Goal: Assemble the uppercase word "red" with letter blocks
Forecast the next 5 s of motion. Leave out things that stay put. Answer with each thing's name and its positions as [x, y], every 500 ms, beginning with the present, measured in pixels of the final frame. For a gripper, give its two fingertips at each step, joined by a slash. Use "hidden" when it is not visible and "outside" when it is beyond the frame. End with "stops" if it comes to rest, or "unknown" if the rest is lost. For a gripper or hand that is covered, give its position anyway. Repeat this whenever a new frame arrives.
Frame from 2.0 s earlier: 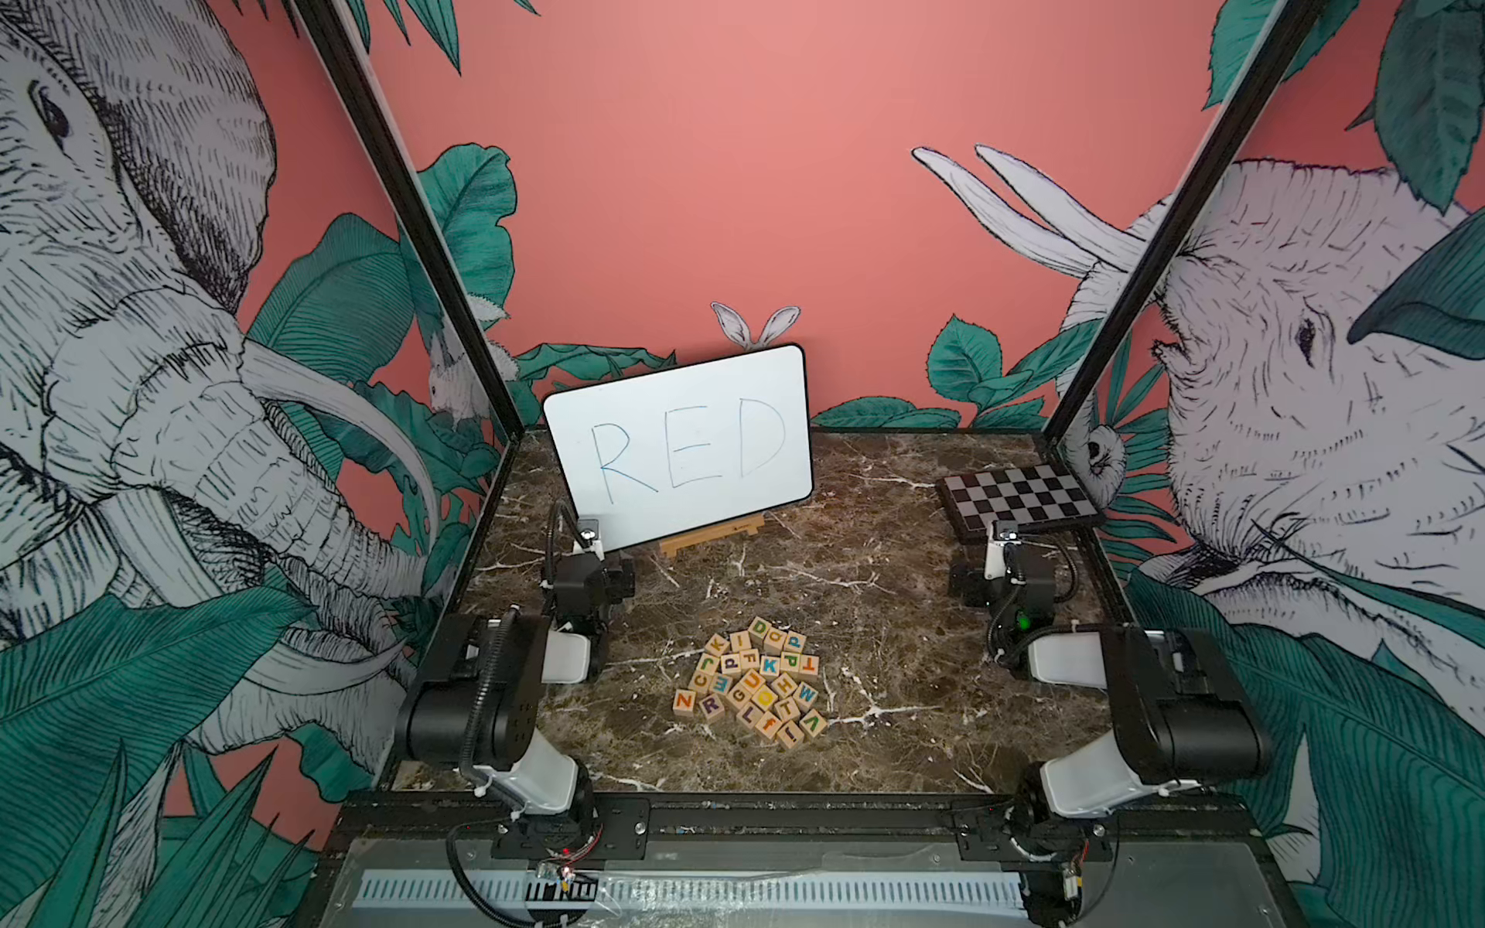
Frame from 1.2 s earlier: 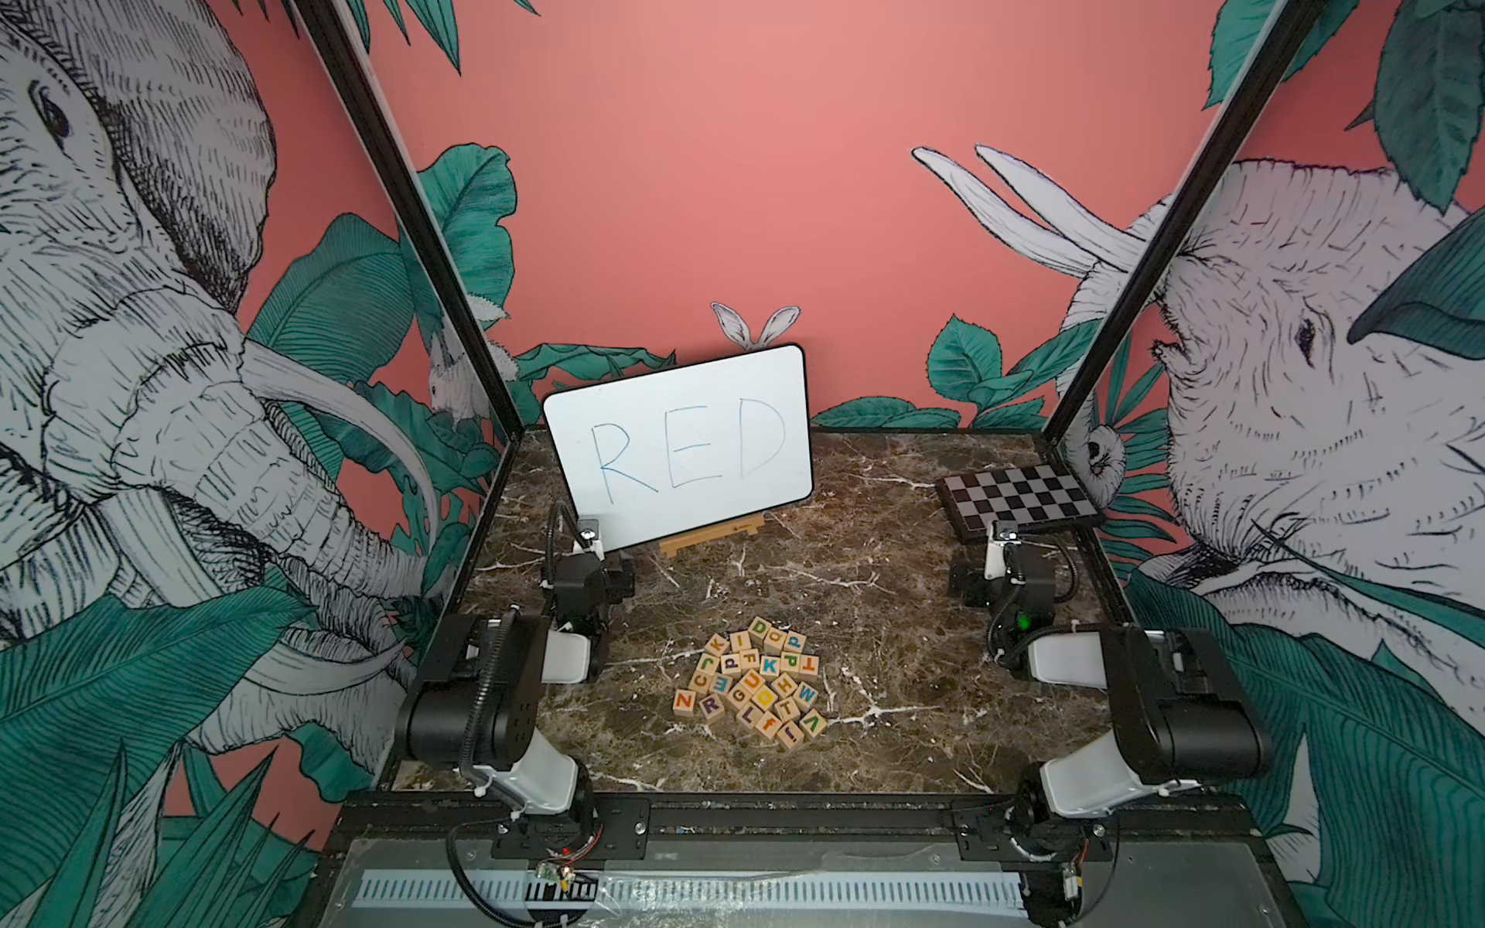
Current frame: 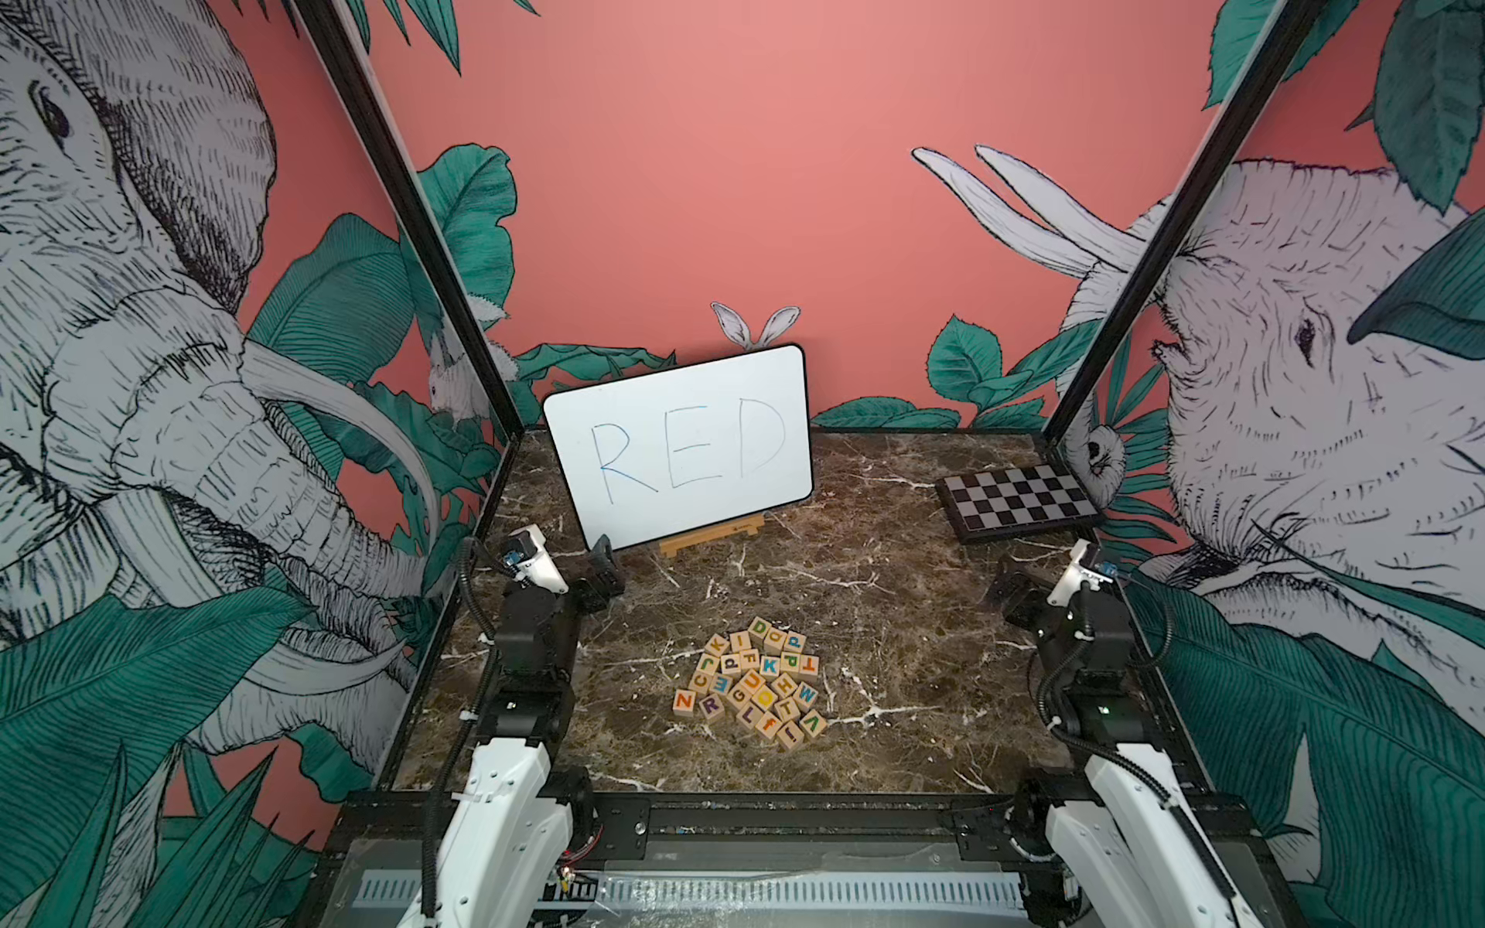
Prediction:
left gripper: [603, 538]/[622, 580] [629, 543]/[636, 587] [701, 566]/[691, 606] [717, 619]/[701, 659] [724, 657]/[701, 703] [726, 696]/[698, 731] [731, 703]/[702, 734] [732, 705]/[701, 734] [725, 702]/[697, 729] [720, 699]/[700, 717] [733, 692]/[715, 708]
right gripper: [988, 596]/[1007, 559] [968, 596]/[979, 564] [921, 612]/[917, 580] [921, 645]/[914, 612] stops

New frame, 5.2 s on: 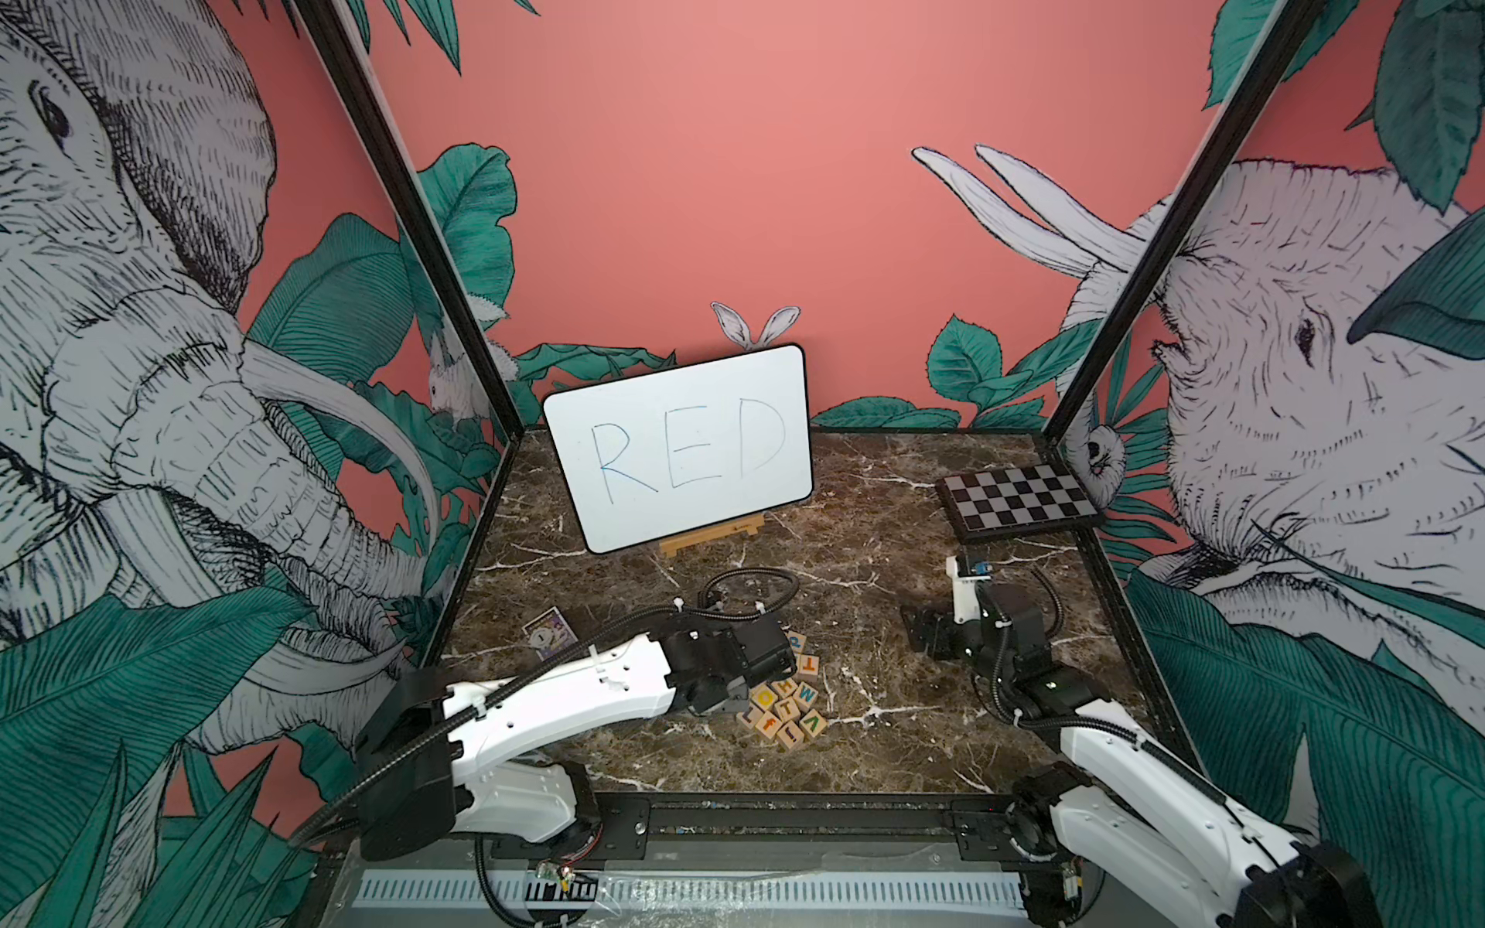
left gripper: [740, 689]/[722, 705] [749, 606]/[731, 619] [761, 585]/[742, 599] [752, 585]/[733, 599] [745, 592]/[726, 606] [735, 599]/[716, 613] [731, 603]/[712, 617] [734, 602]/[716, 615] [740, 590]/[722, 602] [720, 600]/[702, 608] [710, 610]/[691, 617]

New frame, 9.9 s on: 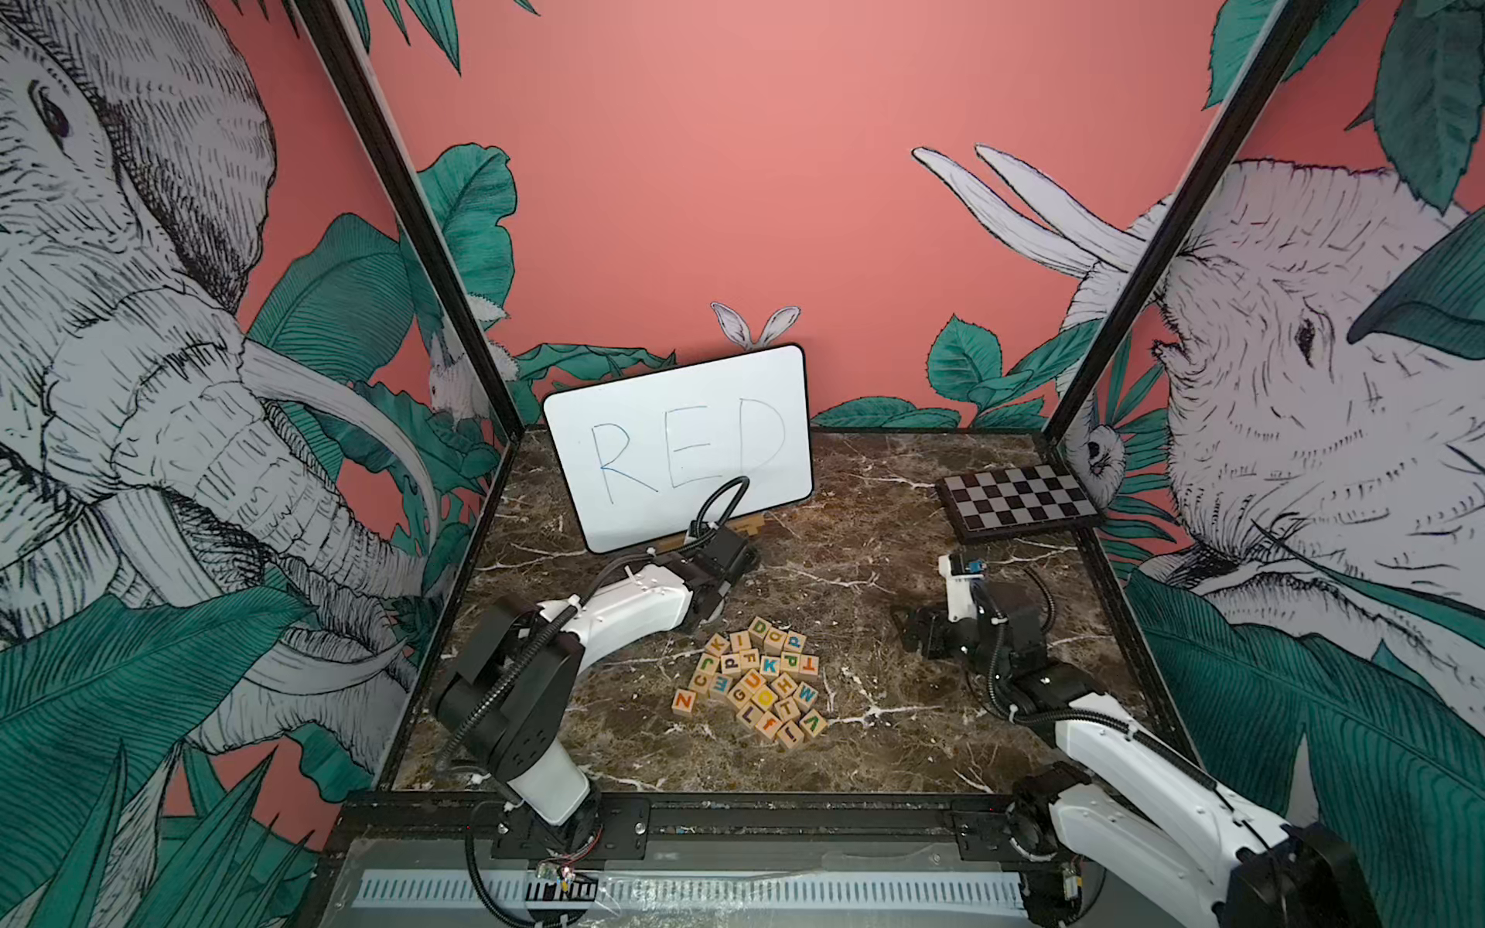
wooden letter block R: hidden hidden hidden hidden [668, 612] hidden hidden hidden hidden [760, 560] [758, 576]
left gripper: [710, 603]/[691, 617] [705, 608]/[687, 622] [708, 617]/[689, 631] [708, 615]/[687, 633] [644, 602]/[627, 631] [615, 610]/[605, 645] [611, 612]/[602, 650] [611, 605]/[606, 644] [640, 590]/[635, 633] [717, 582]/[698, 622] [749, 576]/[729, 614]
right gripper: [905, 645]/[893, 610] [905, 645]/[893, 610] [903, 645]/[891, 610] [900, 647]/[889, 612] [777, 631]/[762, 599] [690, 630]/[673, 600] [665, 626]/[649, 599] [675, 631]/[660, 610] [712, 612]/[702, 594] [760, 572]/[755, 553] [757, 588]/[756, 568]

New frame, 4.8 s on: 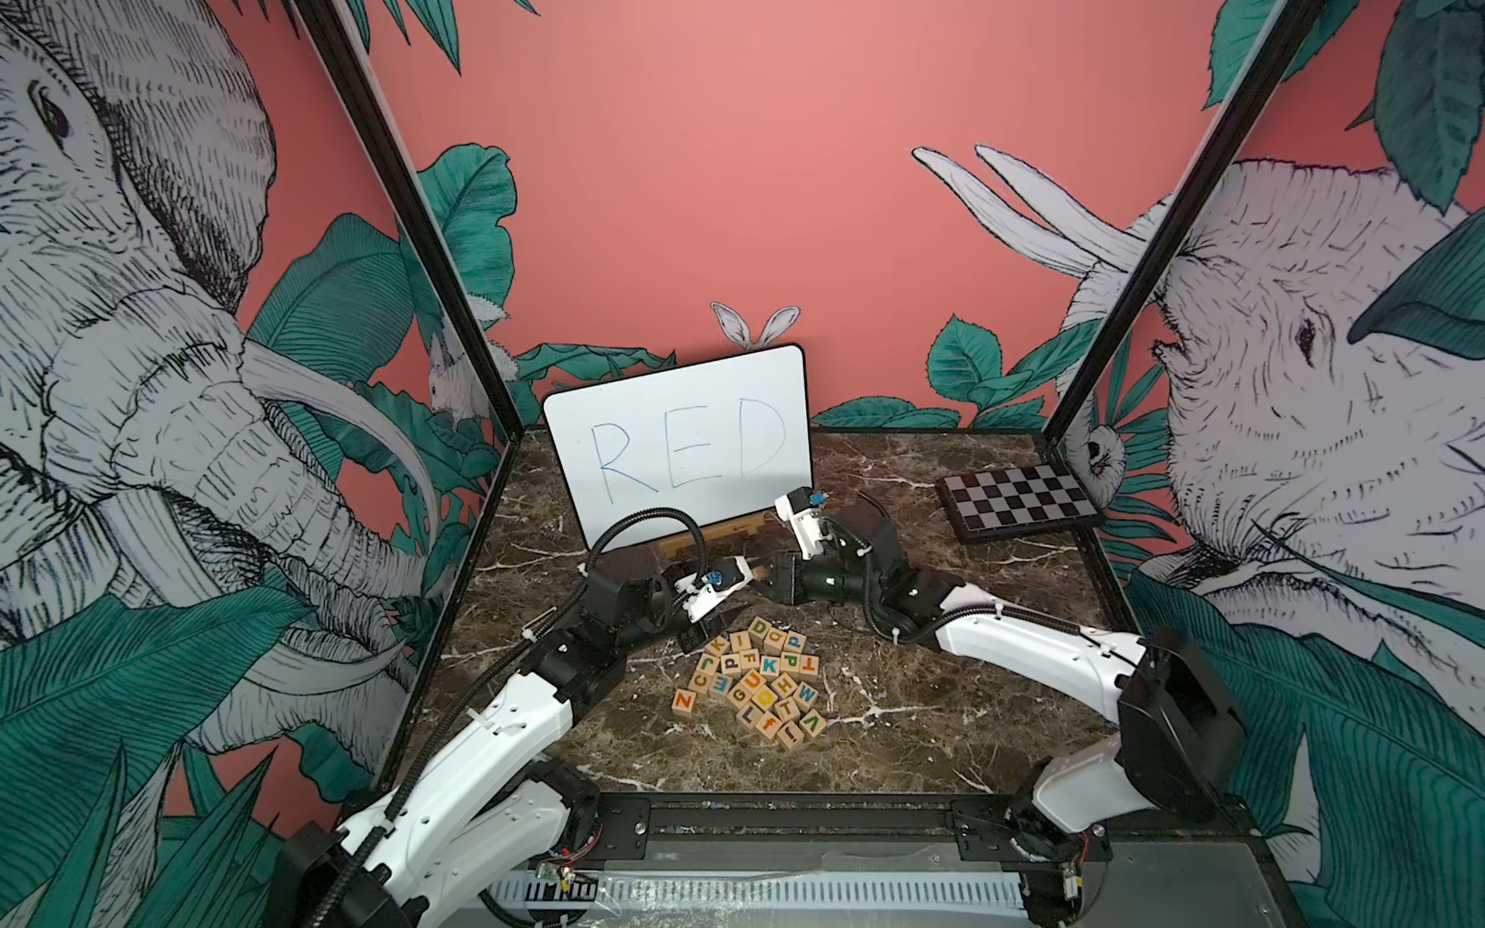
wooden letter block R: [759, 573] [756, 580] hidden hidden hidden hidden [698, 603] [698, 603] [698, 603] hidden hidden
left gripper: [747, 575]/[726, 617] [752, 578]/[733, 610] [747, 580]/[736, 596] [708, 589]/[694, 604] [703, 601]/[687, 615] [704, 600]/[686, 615] [702, 593]/[680, 615] [689, 577]/[666, 608] [688, 593]/[667, 627] [731, 669]/[702, 699] [734, 685]/[706, 715]
right gripper: [759, 585]/[756, 566] [754, 594]/[754, 571] [756, 610]/[756, 568] [843, 622]/[826, 585] [867, 650]/[853, 615] stops

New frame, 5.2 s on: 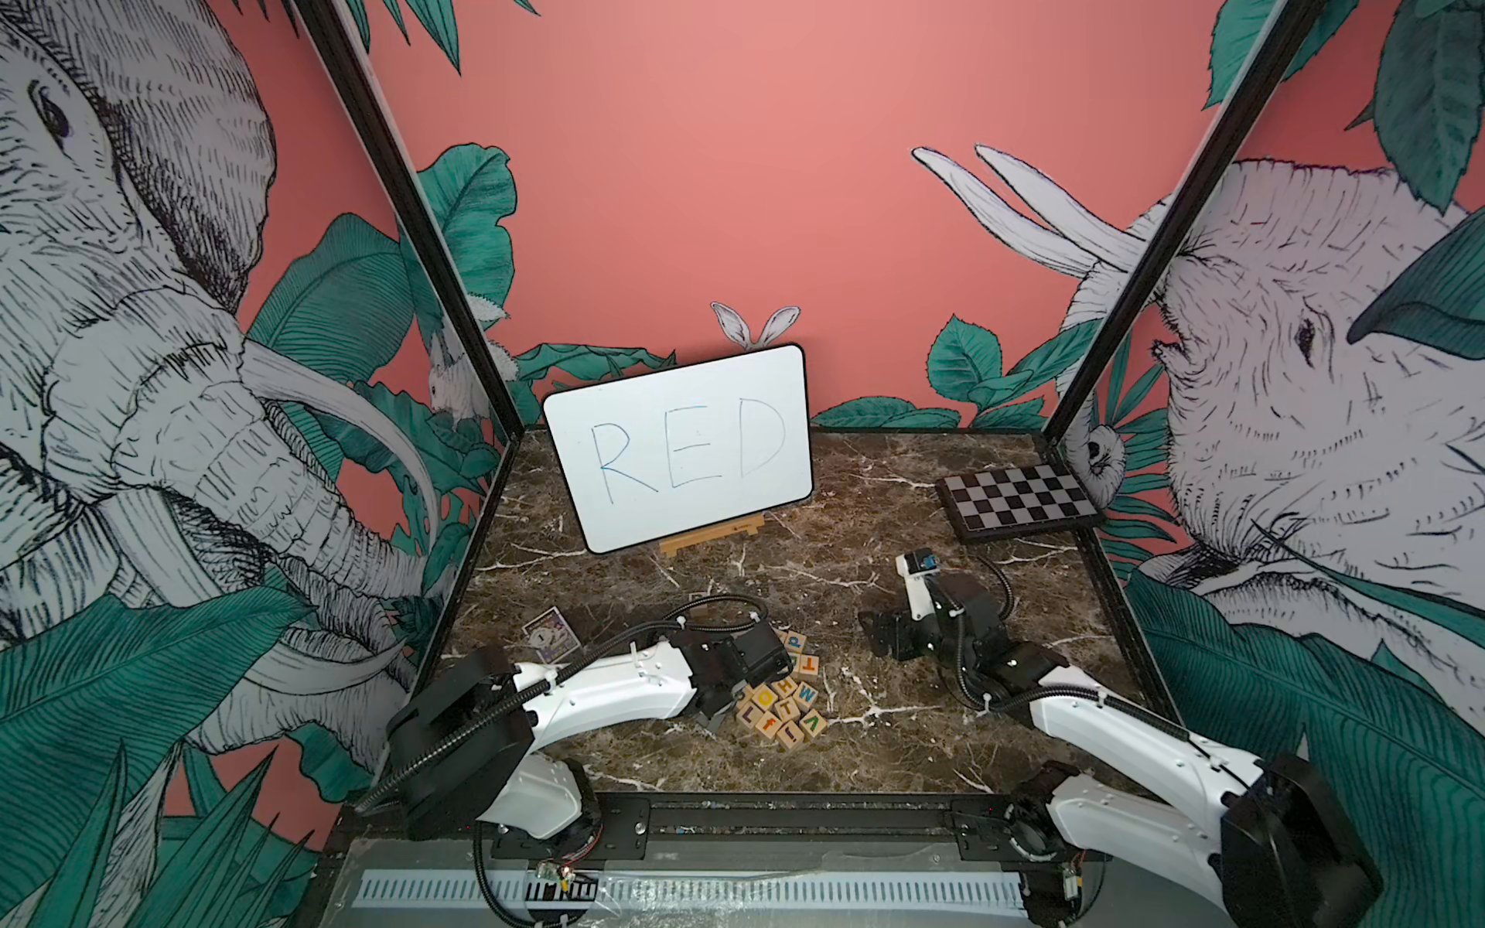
left gripper: [736, 691]/[708, 722] [736, 691]/[708, 722] [736, 691]/[708, 722] [736, 689]/[708, 719] [733, 687]/[703, 715] [731, 687]/[703, 714] [729, 687]/[701, 712] [729, 685]/[704, 707] [729, 682]/[707, 701] [739, 650]/[720, 665] [748, 611]/[729, 625]

